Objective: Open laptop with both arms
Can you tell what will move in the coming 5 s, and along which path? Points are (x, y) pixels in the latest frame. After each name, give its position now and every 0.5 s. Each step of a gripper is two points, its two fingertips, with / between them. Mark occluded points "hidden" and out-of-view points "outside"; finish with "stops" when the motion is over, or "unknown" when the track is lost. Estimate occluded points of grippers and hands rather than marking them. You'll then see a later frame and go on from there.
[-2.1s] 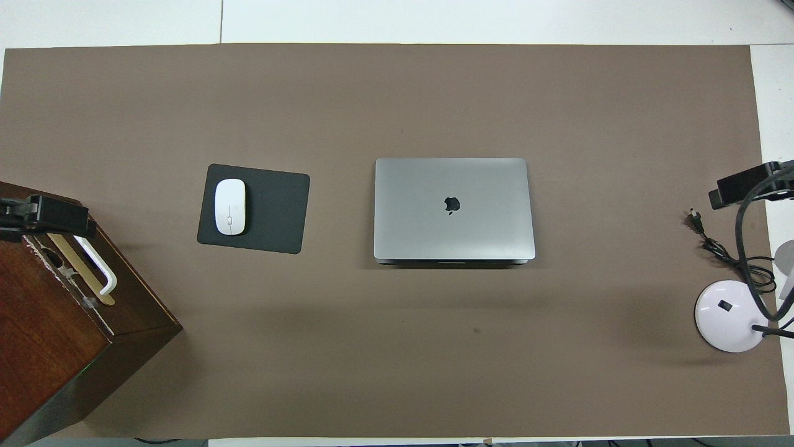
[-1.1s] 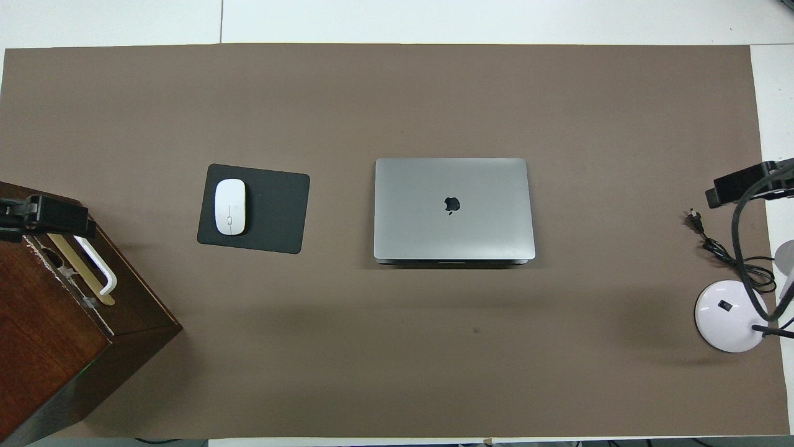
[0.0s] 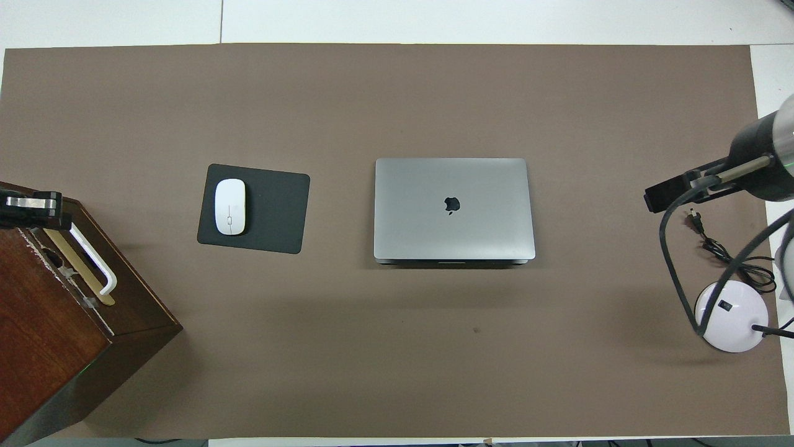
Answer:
robot's left gripper: (60, 222)/(59, 222) (71, 193)/(71, 193) (151, 191)/(150, 191) (252, 225)/(251, 225) (304, 253)/(303, 253) (345, 267)/(344, 267) (369, 290)/(369, 290) (378, 291)/(378, 291) (387, 280)/(387, 280) (390, 274)/(390, 274) (393, 269)/(393, 268)
robot's right gripper: (722, 180)/(653, 201) (652, 182)/(589, 215) (610, 197)/(555, 235) (591, 207)/(540, 247) (575, 215)/(527, 256) (568, 217)/(522, 259) (561, 219)/(517, 261) (556, 220)/(513, 263) (555, 221)/(513, 264) (555, 221)/(513, 264) (545, 225)/(505, 269)

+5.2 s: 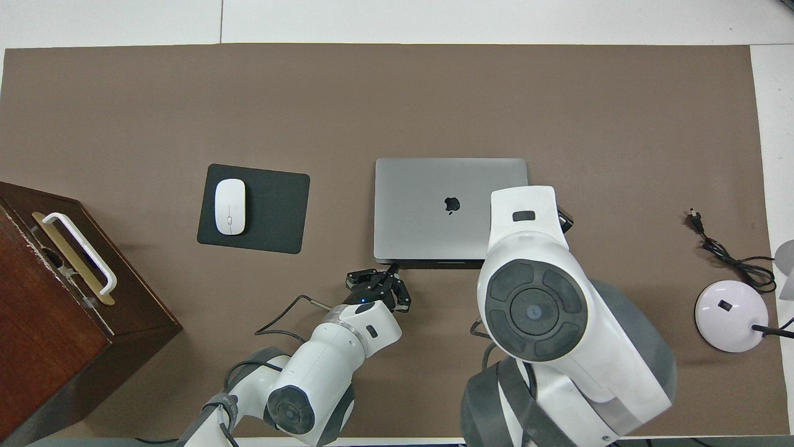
robot's left gripper: (397, 263)/(397, 263) (395, 262)/(394, 262) (394, 258)/(394, 258) (393, 257)/(393, 257) (393, 257)/(393, 257) (393, 256)/(392, 256) (387, 251)/(387, 251) (387, 252)/(387, 252) stops
robot's right gripper: (544, 226)/(504, 269) (541, 225)/(501, 268) (523, 233)/(485, 275) (510, 244)/(474, 283) (507, 248)/(473, 286) (501, 247)/(468, 285) (493, 241)/(463, 276) (486, 238)/(458, 272) stops

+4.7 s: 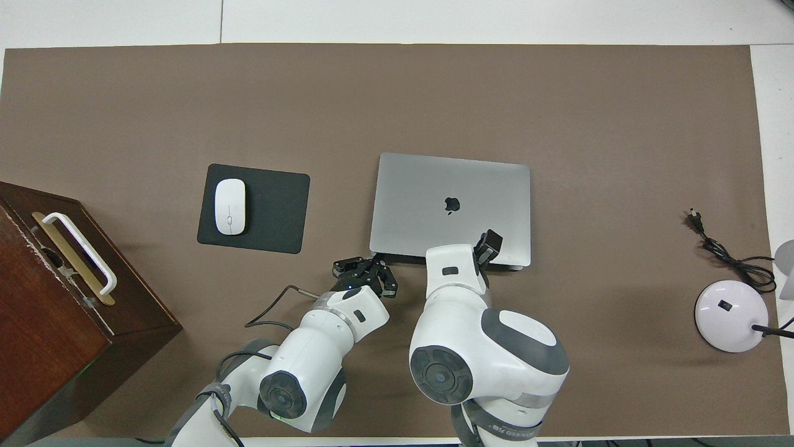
robot's right gripper: (485, 237)/(457, 272) (485, 237)/(457, 272) (485, 237)/(457, 272) (485, 237)/(457, 272) (485, 237)/(457, 272) (476, 234)/(449, 270) (465, 232)/(438, 267) (453, 223)/(427, 258) (448, 220)/(423, 255) (444, 218)/(420, 253) (441, 209)/(418, 245)

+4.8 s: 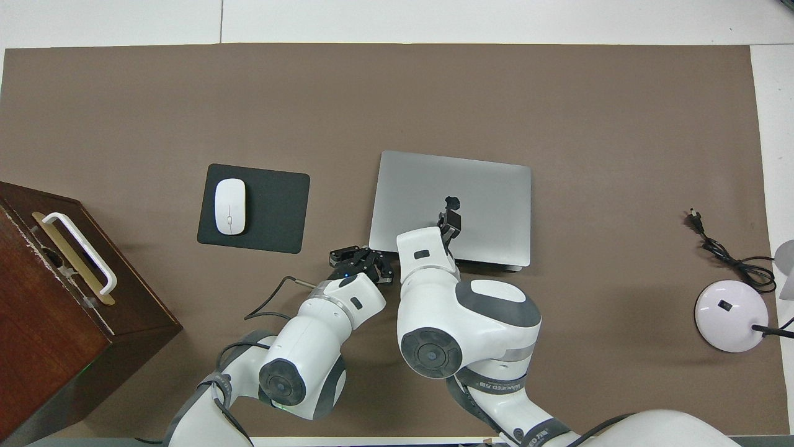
robot's right gripper: (443, 216)/(419, 252) (447, 190)/(424, 228) (448, 177)/(425, 216) (454, 159)/(429, 201) (464, 141)/(439, 184) (478, 116)/(452, 162) (487, 97)/(462, 145) (492, 89)/(465, 137) (496, 97)/(467, 143) (511, 106)/(476, 153) (548, 143)/(503, 186)

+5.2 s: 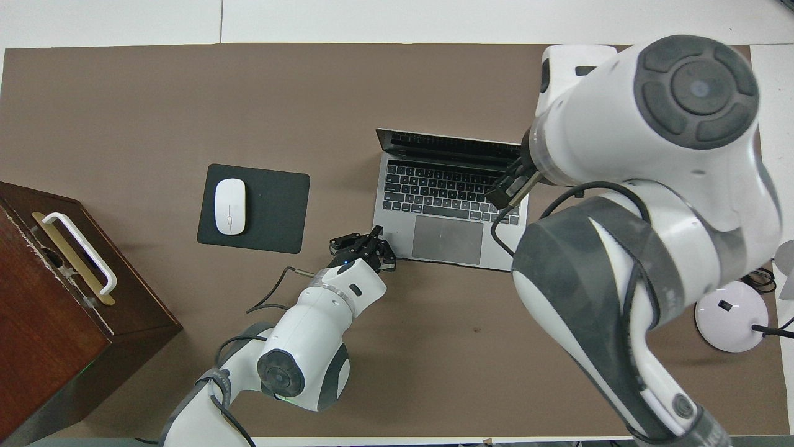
robot's left gripper: (379, 222)/(379, 222) (338, 224)/(337, 224) (199, 226)/(199, 226) (41, 260)/(40, 260) outside outside outside outside outside outside outside
robot's right gripper: (588, 167)/(535, 204) (638, 218)/(574, 244) (693, 229)/(625, 245) (684, 214)/(617, 226) (675, 214)/(609, 224) (684, 212)/(617, 221) stops

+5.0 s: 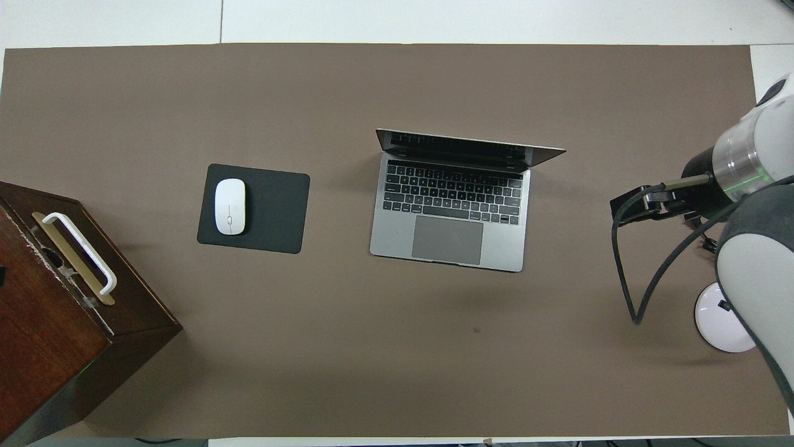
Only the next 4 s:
robot's left gripper: outside outside (8, 267)/outside (52, 243)/outside (66, 236)/outside (73, 234)/outside (75, 230)/(2, 244) (70, 232)/outside (67, 233)/outside

